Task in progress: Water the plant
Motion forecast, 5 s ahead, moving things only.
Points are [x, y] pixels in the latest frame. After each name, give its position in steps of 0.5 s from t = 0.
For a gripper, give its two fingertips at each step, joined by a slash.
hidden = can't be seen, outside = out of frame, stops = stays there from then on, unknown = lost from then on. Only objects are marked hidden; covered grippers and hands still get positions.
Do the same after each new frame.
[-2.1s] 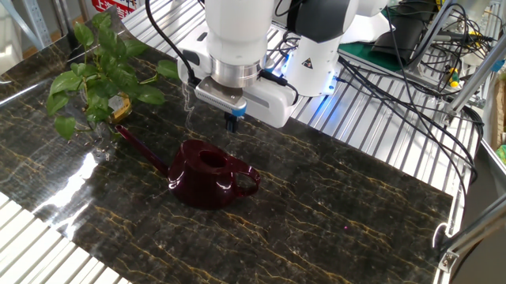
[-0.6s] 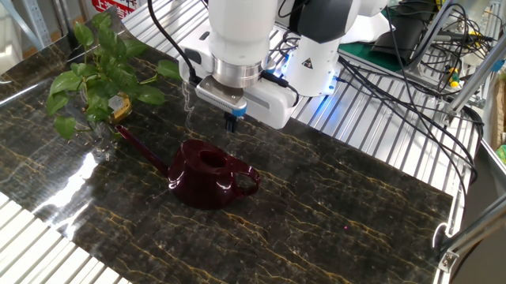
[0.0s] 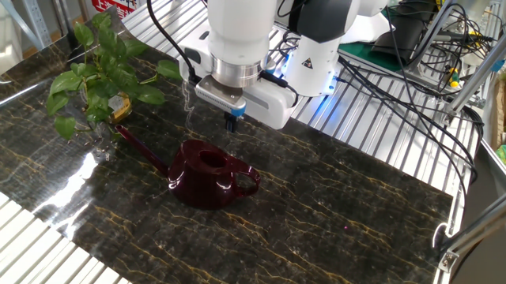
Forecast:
gripper: [232, 128]/[232, 128] [232, 129]/[232, 129] [231, 131]/[231, 131] [225, 137]/[225, 137] [223, 140]/[223, 140] [224, 142]/[224, 142] [224, 142]/[224, 142] [224, 143]/[224, 143] [228, 140]/[228, 140] stops

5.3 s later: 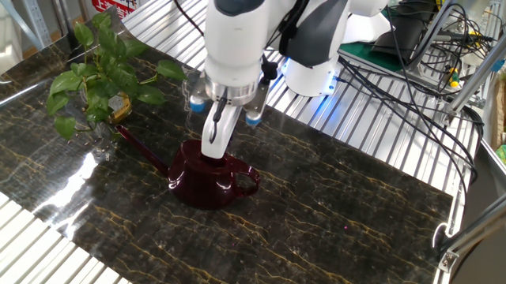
gripper: [229, 140]/[229, 140] [225, 147]/[225, 147] [225, 148]/[225, 148] [226, 148]/[226, 148] [224, 153]/[224, 153] [221, 161]/[221, 161] [220, 163]/[220, 163] [219, 163]/[219, 163] [219, 163]/[219, 163] [219, 163]/[219, 163] [225, 147]/[211, 179]

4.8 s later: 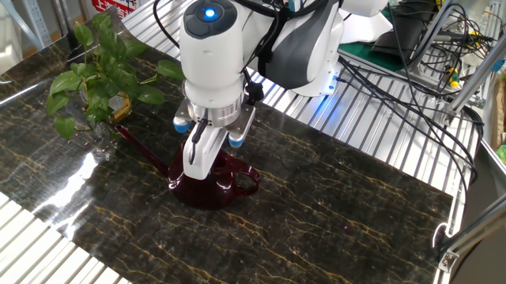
gripper: [219, 163]/[219, 163] [225, 147]/[213, 179] [226, 142]/[215, 173] [225, 135]/[214, 165] [230, 128]/[217, 157] [230, 127]/[218, 155] [228, 132]/[216, 160] [228, 135]/[216, 164] stops

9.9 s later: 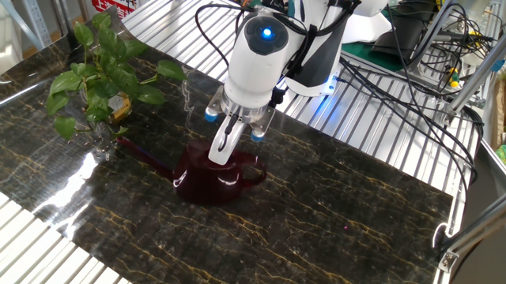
dark red watering can: [206, 170] [206, 168] [206, 168] [210, 166] [216, 163] [219, 157] [218, 149] [217, 143] [219, 136] [218, 127] [218, 123]
gripper: [235, 137]/[221, 164] [235, 137]/[221, 164] [230, 147]/[227, 153] [232, 145]/[230, 149] [235, 138]/[233, 142] [236, 131]/[235, 135] [236, 127]/[234, 131] [237, 119]/[233, 123] [239, 115]/[235, 119] [238, 105]/[234, 109] [238, 101]/[234, 104]

